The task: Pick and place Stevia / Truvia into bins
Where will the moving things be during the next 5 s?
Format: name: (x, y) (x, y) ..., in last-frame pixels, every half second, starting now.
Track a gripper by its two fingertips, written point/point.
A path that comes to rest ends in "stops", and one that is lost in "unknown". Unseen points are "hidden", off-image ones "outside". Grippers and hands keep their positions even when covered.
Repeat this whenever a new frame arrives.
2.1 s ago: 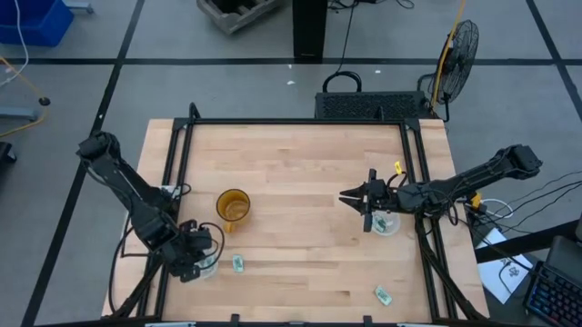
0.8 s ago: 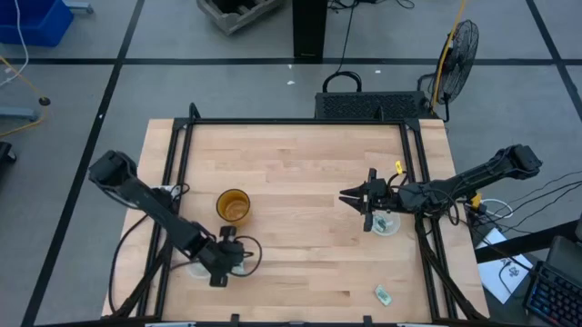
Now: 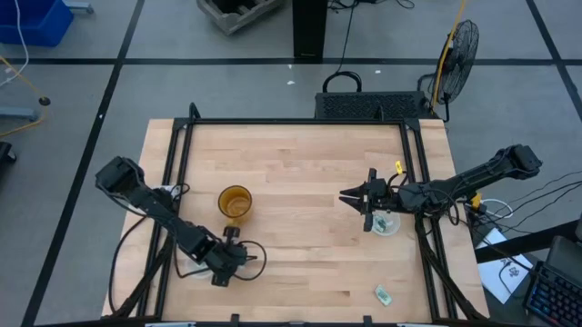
robot's left gripper: (240, 259)/(239, 262) (231, 274)/(231, 275) (200, 262)/(201, 264) (207, 250)/(208, 257) (217, 240)/(217, 248) (239, 243)/(237, 251) (249, 236)/(246, 243) (253, 226)/(251, 234) stops
robot's right gripper: (340, 196)/(341, 192) (340, 196)/(341, 192) (340, 196)/(341, 192) (340, 196)/(341, 192) (333, 205)/(333, 199) (349, 284)/(349, 279) (374, 293)/(377, 291) (383, 288)/(386, 287) (380, 292)/(384, 290) (384, 287)/(384, 286) (382, 284)/(382, 284)

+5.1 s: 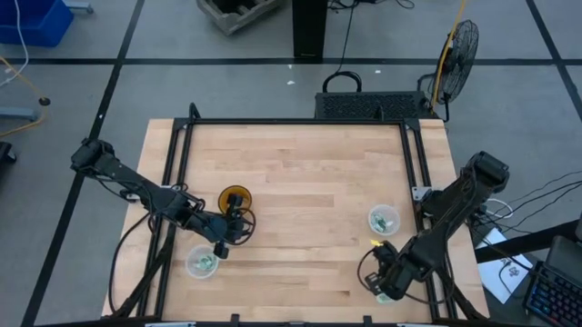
green sweetener packet: (385, 298) hidden hidden hidden hidden hidden hidden (380, 219) hidden hidden hidden
robot's left gripper: (254, 224)/(252, 232) (254, 224)/(252, 232) (254, 224)/(252, 232) (253, 229)/(250, 237) (253, 229)/(250, 237) (253, 229)/(250, 237) (253, 227)/(251, 234) (253, 226)/(251, 234) (254, 223)/(253, 230) (239, 178)/(241, 187) (196, 166)/(197, 173)
robot's right gripper: (386, 282)/(386, 282) (381, 293)/(381, 293) (385, 296)/(385, 295) (396, 303)/(403, 298) (390, 299)/(398, 294) (392, 293)/(392, 293) (375, 242)/(375, 242) (399, 221)/(399, 221) (398, 218)/(404, 214) (393, 199)/(397, 194) (377, 178)/(379, 172)

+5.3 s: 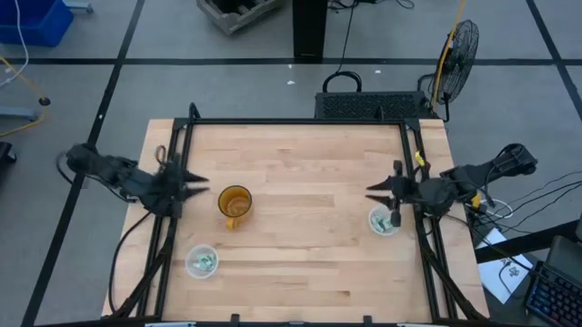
robot's left gripper: (208, 178)/(208, 186) (204, 171)/(205, 179) (205, 173)/(205, 181) (199, 170)/(199, 178) (213, 180)/(213, 188) (220, 188)/(220, 195) (224, 192)/(223, 199) stops
robot's right gripper: (367, 193)/(368, 187) (384, 185)/(384, 179) (381, 195)/(380, 189) (381, 194)/(380, 188) (374, 198)/(374, 192) (375, 198)/(375, 191) (369, 194)/(370, 189) stops

